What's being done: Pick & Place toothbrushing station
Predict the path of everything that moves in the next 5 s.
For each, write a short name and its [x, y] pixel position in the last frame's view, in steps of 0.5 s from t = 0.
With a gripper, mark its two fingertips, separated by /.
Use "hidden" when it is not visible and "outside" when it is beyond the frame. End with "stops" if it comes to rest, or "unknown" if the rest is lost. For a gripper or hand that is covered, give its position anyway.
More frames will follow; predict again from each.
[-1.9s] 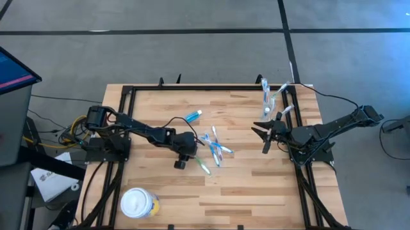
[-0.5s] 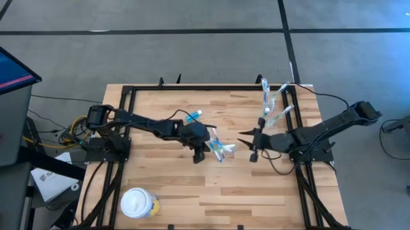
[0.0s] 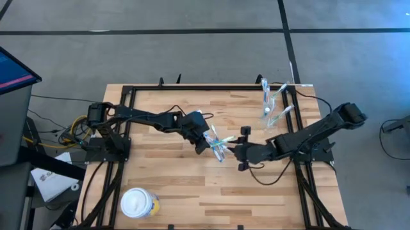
green and white toothbrush: [220, 141] [217, 144] [214, 148] [214, 148] [214, 148] [217, 149] [224, 145] [234, 136] [245, 125] [254, 117] [260, 115]
robot's left gripper: [209, 146]/[209, 146] [209, 149]/[209, 149] [210, 149]/[210, 150] [211, 151]/[211, 151] [212, 151]/[212, 151] [213, 149]/[213, 149] [214, 139]/[214, 139] [209, 138]/[209, 139] stops
robot's right gripper: [228, 147]/[228, 142] [221, 151]/[220, 146] [218, 151]/[218, 146] [218, 151]/[218, 146] [218, 149]/[218, 148] [221, 149]/[221, 149] [229, 147]/[229, 147] [235, 135]/[235, 135] [246, 124]/[246, 124] [254, 119]/[254, 119] [259, 117]/[259, 117]

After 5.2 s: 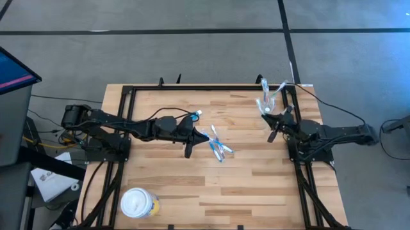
green and white toothbrush: [263, 114] [264, 111] [265, 109] [265, 105] [263, 108] [265, 108] [265, 112] [264, 118] [262, 122] [254, 124] [247, 126]
robot's left gripper: [209, 139]/[209, 139] [208, 139]/[208, 139] [208, 138]/[208, 139] [208, 138]/[208, 138] [208, 138]/[208, 138] [208, 140]/[208, 140] [211, 133]/[211, 133] [232, 124]/[232, 124] [242, 122]/[242, 125] stops
robot's right gripper: [262, 115]/[262, 114] [263, 114]/[264, 114] [265, 107]/[265, 107] [265, 106]/[266, 105] [263, 108]/[263, 108] [263, 107]/[264, 107] [267, 109]/[267, 108] [264, 119]/[264, 119] [260, 123]/[260, 123] [252, 125]/[252, 125] [243, 126]/[243, 125]

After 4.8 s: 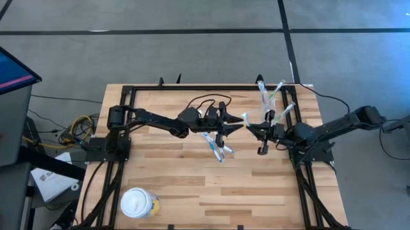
green and white toothbrush: [248, 125] [246, 127] [244, 128] [242, 130] [242, 131] [242, 130] [249, 124] [260, 115] [269, 112] [274, 111] [275, 112]
robot's left gripper: [244, 120]/[244, 124] [244, 122]/[244, 123] [244, 125]/[244, 125] [243, 127]/[243, 127] [243, 128]/[243, 128] [243, 127]/[243, 130] [242, 127]/[242, 130] [242, 134]/[242, 137] [239, 146]/[239, 149] [239, 150]/[238, 153] [239, 153]/[238, 156]
robot's right gripper: [246, 126]/[246, 125] [241, 126]/[242, 125] [241, 128]/[241, 126] [238, 131]/[239, 129] [238, 131]/[239, 129] [239, 130]/[239, 130] [246, 123]/[246, 123] [259, 113]/[259, 113] [269, 108]/[269, 108] [275, 108]/[275, 108] [275, 109]/[275, 109]

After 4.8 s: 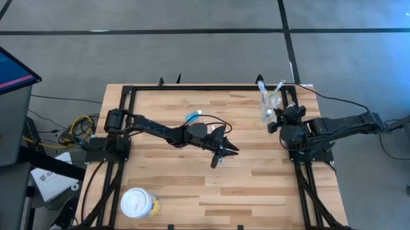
robot's left gripper: [239, 151]/[238, 154] [239, 155]/[238, 158] [239, 156]/[238, 160] [239, 155]/[238, 159] [238, 155]/[238, 159] [238, 155]/[238, 159] [238, 156]/[238, 159] [232, 155]/[232, 157] [222, 152]/[222, 155] [203, 139]/[203, 142] [201, 137]/[201, 140]
robot's right gripper: [275, 108]/[275, 108] [274, 110]/[274, 110] [273, 115]/[273, 115] [271, 116]/[273, 115] [272, 116]/[274, 115] [273, 113]/[278, 111] [271, 110]/[278, 106] [259, 122]/[263, 117] [247, 138]/[250, 133] [234, 145]/[236, 140] [228, 147]/[230, 142]

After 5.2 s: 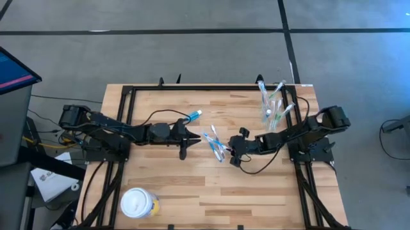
blue and white toothbrush: [218, 143] [217, 144] [214, 144] [213, 137] [213, 130] stops
robot's left gripper: [201, 137]/[201, 140] [201, 137]/[201, 140] [201, 137]/[201, 140] [201, 137]/[201, 140] [201, 137]/[202, 139] [203, 130]/[203, 133] [202, 128]/[202, 132] [209, 128]/[209, 131] [210, 128]/[210, 129] [210, 128]/[210, 128] [211, 131]/[211, 133]
robot's right gripper: [226, 149]/[228, 143] [225, 151]/[226, 146] [225, 150]/[225, 150] [225, 144]/[225, 144] [227, 136]/[227, 136] stops

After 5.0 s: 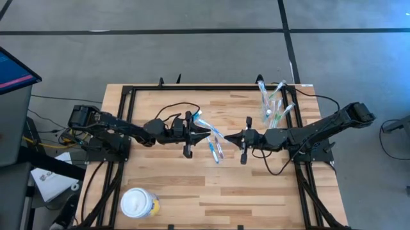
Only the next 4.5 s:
blue and white toothbrush: [212, 128] [211, 127] [211, 130] [211, 129] [211, 132] [212, 133] [212, 135] [213, 136] [213, 137] [218, 135]
robot's right gripper: [225, 137]/[225, 137] [225, 138]/[225, 138] [225, 138]/[225, 138] [224, 139]/[224, 139] [224, 140]/[224, 139] [220, 138]/[221, 130] [216, 141]/[216, 135] [207, 142]/[207, 137] [208, 140]/[208, 139] [212, 138]/[212, 137]

